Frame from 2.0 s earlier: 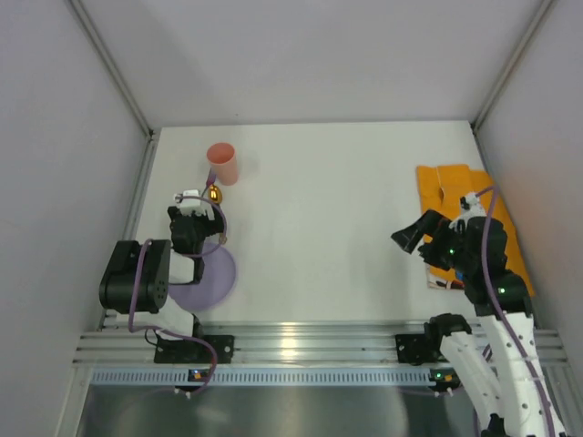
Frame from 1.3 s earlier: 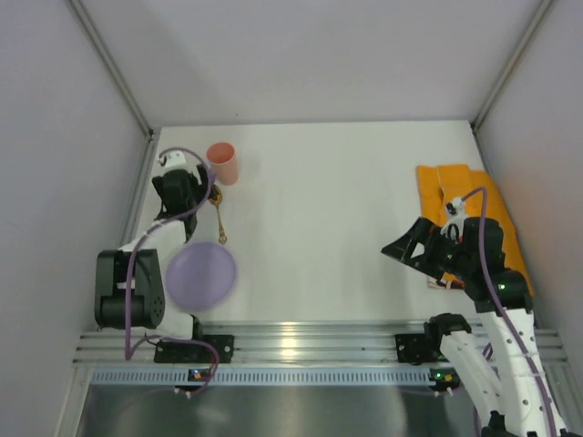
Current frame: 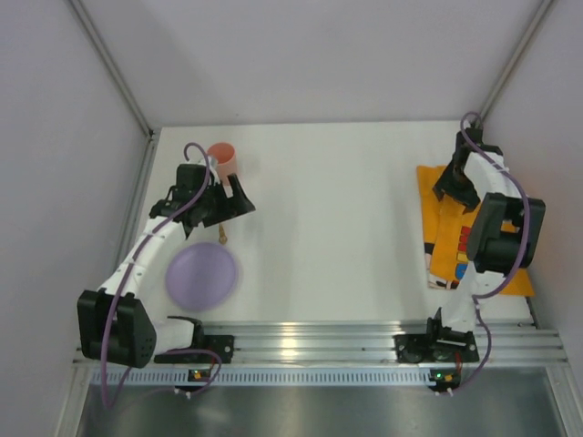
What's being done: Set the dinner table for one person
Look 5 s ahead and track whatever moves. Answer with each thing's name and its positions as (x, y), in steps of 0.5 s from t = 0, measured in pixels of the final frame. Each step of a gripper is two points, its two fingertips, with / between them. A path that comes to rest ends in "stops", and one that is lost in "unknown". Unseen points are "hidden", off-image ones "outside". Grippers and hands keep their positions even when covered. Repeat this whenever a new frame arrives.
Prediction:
orange Mickey Mouse placemat: (472, 230) (472, 230) (472, 230) (472, 230) (430, 232) (360, 244) (332, 249) stops
robot's left gripper: (228, 217)/(253, 208) (229, 226)/(254, 216) (229, 229)/(254, 220) (231, 230)/(256, 221) (231, 227)/(256, 218) (228, 226)/(255, 217) (228, 201)/(255, 192) (216, 212)/(239, 202) (226, 211)/(247, 201) (244, 201)/(244, 201) (219, 180)/(246, 170)
robot's right gripper: (442, 201)/(464, 212) (443, 191)/(465, 200) (440, 202)/(454, 206) (450, 202)/(450, 202) (361, 189)/(361, 189) (272, 231)/(301, 238) (348, 245)/(352, 247) (359, 263)/(359, 263) (362, 258)/(362, 258) (365, 257)/(365, 257) (361, 254)/(361, 254)

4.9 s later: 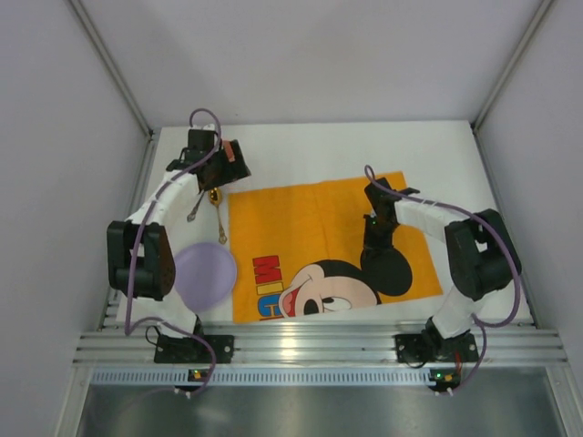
orange Mickey Mouse placemat: (329, 247) (329, 247) (329, 244) (330, 237) (333, 236) stops
purple plate: (201, 276) (201, 276) (201, 276) (201, 276) (201, 276) (201, 276) (194, 266) (246, 225) (318, 218) (326, 225) (328, 228)
robot's left gripper: (223, 183)/(250, 173) (226, 185)/(254, 176) (214, 190)/(245, 179) (204, 196)/(236, 185) (207, 223)/(238, 212) (215, 252)/(240, 242) (225, 246)/(225, 246) (254, 203)/(254, 203) (351, 211)/(351, 211) (343, 226)/(374, 229) (234, 157)/(263, 142)
robot's right gripper: (366, 258)/(366, 258) (313, 219)/(313, 219) (281, 226)/(281, 226) (289, 212)/(289, 212) (278, 196)/(298, 201) (302, 207)/(322, 211) (331, 222)/(353, 226) (350, 224)/(370, 229) (381, 240)/(403, 246) (394, 258)/(420, 264) (391, 253)/(417, 260)

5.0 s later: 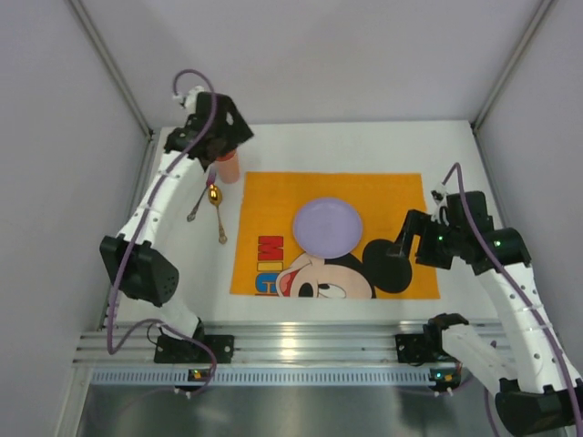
pink cup: (225, 161) (225, 161) (231, 159) (276, 170) (322, 181) (322, 196) (344, 191) (371, 189) (397, 188) stops
robot's left gripper: (221, 153)/(248, 136) (202, 160)/(222, 144) (216, 160)/(221, 156) (232, 146)/(233, 145) (308, 173)/(309, 174) (308, 187)/(315, 188) (294, 165)/(329, 167) (220, 206)/(249, 196) (213, 208)/(239, 198) (216, 219)/(230, 213) (214, 208)/(217, 207)
robot's right gripper: (390, 252)/(416, 259) (383, 234)/(409, 243) (381, 231)/(407, 241) (352, 180)/(378, 187) (313, 178)/(338, 181) (338, 198)/(339, 198) (355, 198)/(356, 198) (414, 181)/(414, 181) (407, 190)/(414, 192) (399, 172)/(423, 181) (409, 189)/(434, 199)

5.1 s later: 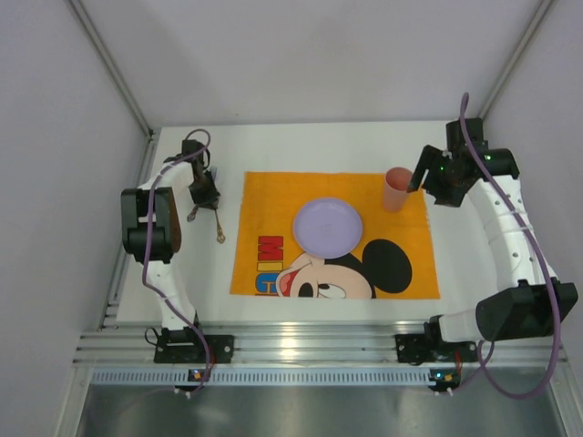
gold spoon: (216, 212) (224, 203) (256, 174) (298, 185) (304, 190) (363, 206) (375, 238) stops
robot's left gripper: (214, 208)/(217, 207) (215, 207)/(215, 207) (263, 161)/(263, 161) (298, 176)/(298, 176) (305, 182)/(305, 182) (270, 199)/(300, 190) (226, 198)/(255, 187) (220, 202)/(248, 192) (200, 204)/(227, 193) (197, 194)/(222, 186) (206, 192)/(209, 191)
robot's right gripper: (410, 190)/(435, 201) (408, 190)/(433, 201) (322, 190)/(346, 195) (305, 207)/(326, 212) (301, 221)/(301, 221) (354, 234)/(354, 234) (378, 269)/(378, 269) (375, 256)/(379, 257) (382, 246)/(395, 248) (391, 254)/(402, 256) (391, 252)/(401, 254)

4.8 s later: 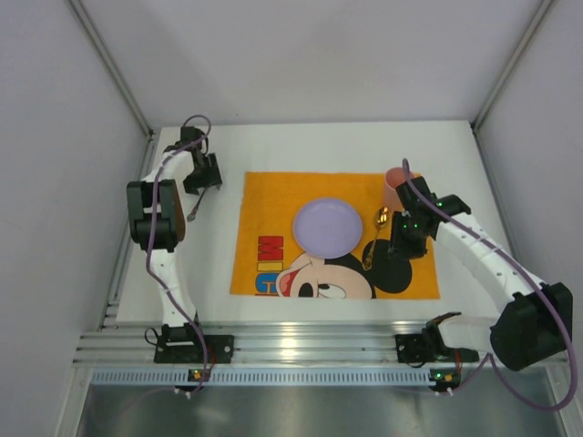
purple plate: (328, 228) (328, 228) (328, 228) (332, 227) (340, 227) stops
purple metallic fork: (202, 194) (211, 192) (237, 207) (274, 234) (279, 237) stops
robot's left gripper: (199, 194)/(218, 189) (208, 191)/(208, 191) (244, 191)/(244, 191) (276, 234)/(276, 234) (259, 221)/(289, 217) (221, 209)/(246, 198) (212, 225)/(238, 215) (225, 250)/(252, 243) (247, 255)/(278, 256) (264, 256)/(295, 264) (266, 265)/(297, 273)
robot's right gripper: (392, 255)/(402, 257) (392, 248)/(400, 249) (386, 243)/(412, 246) (395, 256)/(421, 261) (391, 259)/(423, 263) (393, 254)/(422, 258) (386, 265)/(411, 268) (389, 277)/(411, 278) (392, 283)/(414, 286) (390, 282)/(413, 285) (384, 275)/(408, 277)

